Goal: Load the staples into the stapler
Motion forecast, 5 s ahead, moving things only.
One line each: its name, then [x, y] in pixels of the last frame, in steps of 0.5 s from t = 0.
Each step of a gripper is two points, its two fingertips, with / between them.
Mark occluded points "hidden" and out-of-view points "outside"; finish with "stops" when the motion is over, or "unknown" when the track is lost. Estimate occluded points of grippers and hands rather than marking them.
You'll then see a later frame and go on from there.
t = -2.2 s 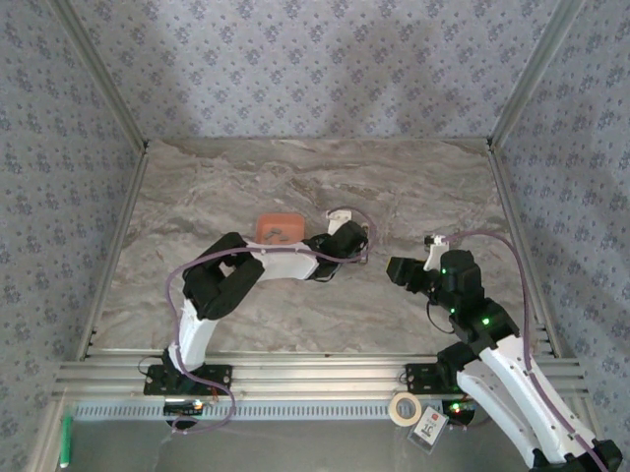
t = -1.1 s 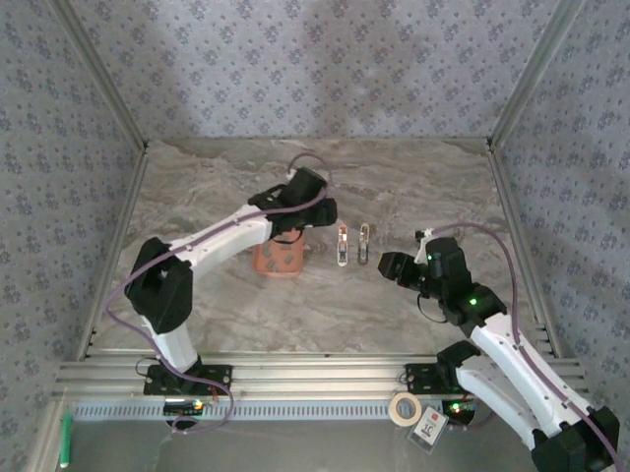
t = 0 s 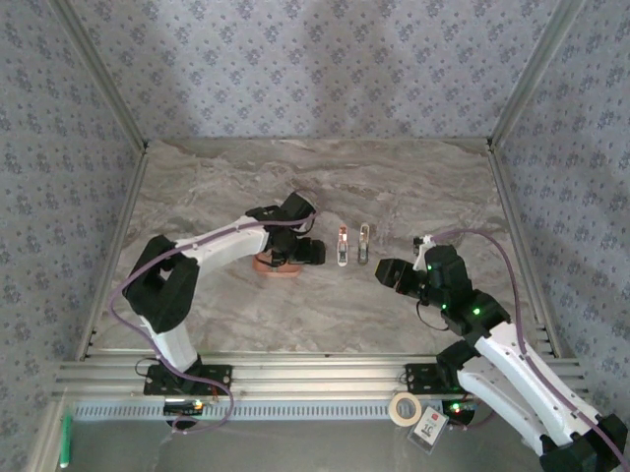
orange plastic tray: [280, 245] [281, 248] [289, 263] [292, 267] stops
robot's left gripper: [292, 260]/[318, 260] [294, 272]/[321, 274] [311, 289]/[337, 293] [309, 283]/[336, 286] [256, 249]/[281, 244] [233, 246]/[254, 237] [236, 251]/[255, 242] [234, 252]/[252, 240] stops
robot's right gripper: [377, 266]/[390, 271] [377, 265]/[390, 270] [379, 267]/[393, 272] [375, 267]/[389, 270] [341, 260]/[355, 252] [306, 269]/[310, 254] [303, 277]/[302, 264] [298, 276]/[296, 263] [297, 273]/[295, 262] [297, 273]/[296, 265] [295, 267]/[294, 262]

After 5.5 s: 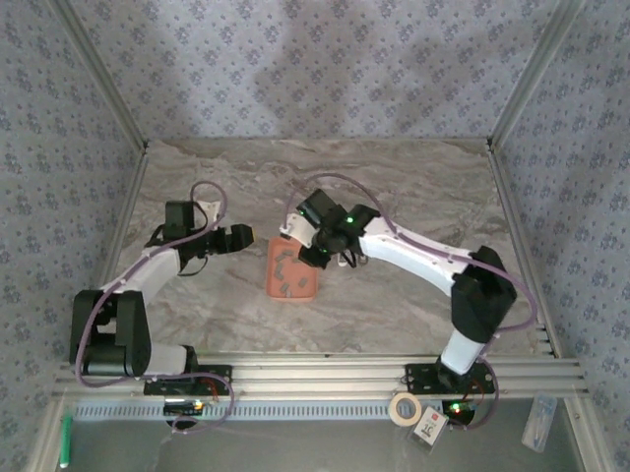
robot's left gripper: [236, 239]/[254, 235] [249, 238]/[267, 249] [255, 237]/[273, 253] [263, 238]/[279, 257] [263, 238]/[280, 257] [263, 238]/[280, 257] [263, 238]/[280, 257] [263, 238]/[280, 257] [264, 238]/[281, 257] [264, 238]/[280, 258] [267, 231]/[284, 249]
robot's right gripper: [305, 256]/[308, 251] [350, 280]/[355, 279] [387, 289]/[392, 289] [389, 294]/[402, 295] [391, 293]/[404, 292] [389, 297]/[401, 296] [388, 295]/[398, 295] [389, 296]/[397, 295] [390, 296]/[397, 295] [394, 295]/[399, 295] [383, 268]/[389, 269]

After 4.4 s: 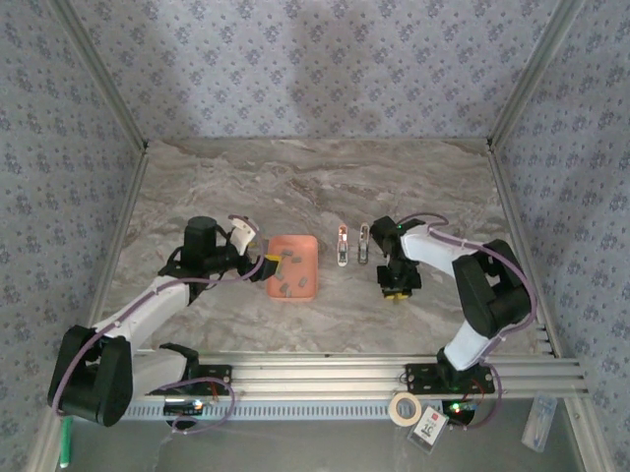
robot's left gripper: [264, 239]/[280, 258] [265, 232]/[282, 251] [269, 225]/[287, 243] [269, 223]/[288, 241] [270, 223]/[288, 241] [270, 222]/[288, 240] [270, 222]/[288, 240] [270, 222]/[288, 240] [252, 225]/[275, 237] [234, 238]/[258, 238] [229, 244]/[255, 242]
robot's right gripper: [393, 296]/[398, 296] [385, 272]/[390, 273] [374, 254]/[379, 255] [362, 246]/[367, 247] [361, 249]/[367, 249] [362, 249]/[366, 249] [361, 249]/[366, 249] [357, 248]/[367, 248] [327, 244]/[338, 243] [299, 262]/[310, 264] [289, 275]/[300, 277]

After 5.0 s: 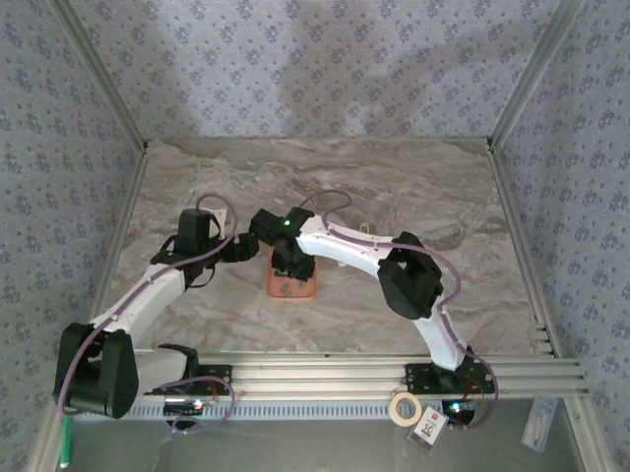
grey staple strip: [302, 282] hidden hidden hidden hidden hidden hidden hidden [370, 302] stops
robot's left gripper: [229, 244]/[255, 242] [216, 251]/[247, 248] [214, 251]/[246, 246] [212, 252]/[244, 248] [218, 251]/[250, 249] [234, 245]/[261, 248] [237, 246]/[264, 251] stops
robot's right gripper: [289, 274]/[300, 277] [294, 280]/[303, 284] [297, 281]/[306, 284] [300, 281]/[304, 283] [303, 269]/[306, 270] [335, 276]/[338, 277] [369, 300]/[373, 301] [364, 305]/[375, 305] [365, 298]/[376, 297] [364, 302]/[374, 301] [364, 302]/[372, 301]

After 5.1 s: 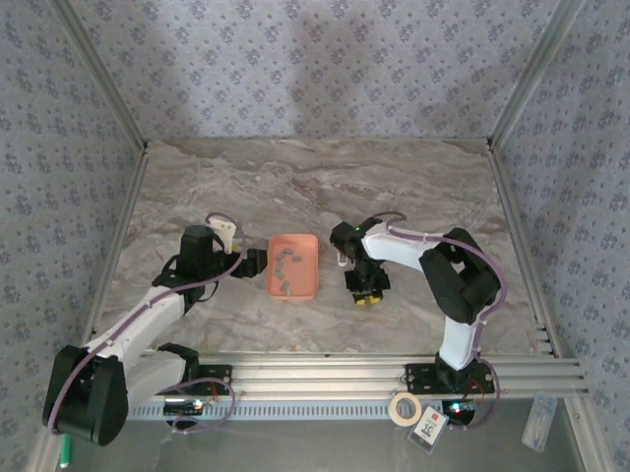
grey staple strip: [368, 302] hidden hidden hidden hidden hidden hidden hidden hidden [343, 250] [343, 250]
robot's left gripper: [237, 248]/[265, 253] [238, 244]/[265, 249] [245, 227]/[272, 234] [248, 221]/[275, 229] [250, 218]/[277, 227] [250, 218]/[278, 227] [251, 218]/[278, 228] [251, 219]/[279, 229] [273, 204]/[296, 214] [312, 208]/[329, 218] [337, 214]/[351, 222]
robot's right gripper: [364, 301]/[371, 301] [367, 291]/[372, 291] [357, 255]/[362, 255] [346, 251]/[351, 252] [341, 247]/[346, 248] [342, 249]/[347, 250] [341, 252]/[347, 252] [336, 247]/[347, 247] [345, 239]/[355, 242] [351, 260]/[358, 266] [350, 263]/[357, 270]

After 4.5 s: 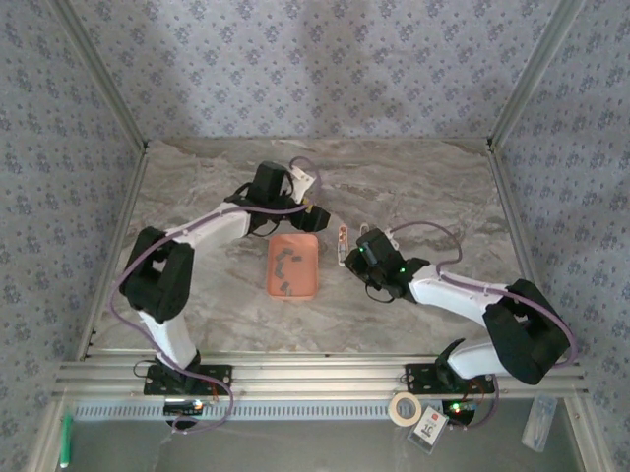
robot's left gripper: [312, 208]/[329, 218] [337, 214]/[351, 223] [347, 225]/[358, 232] [349, 231]/[358, 238] [350, 232]/[356, 240] [353, 238]/[359, 246] [343, 233]/[354, 243] [296, 230]/[313, 237] [280, 230]/[298, 236] stops
robot's right gripper: [351, 260]/[358, 266] [350, 263]/[357, 270] [351, 266]/[357, 272] [350, 267]/[355, 273] [350, 267]/[355, 272] [352, 263]/[358, 268] [353, 256]/[361, 263] [338, 253]/[348, 260] [344, 257]/[353, 264] stops

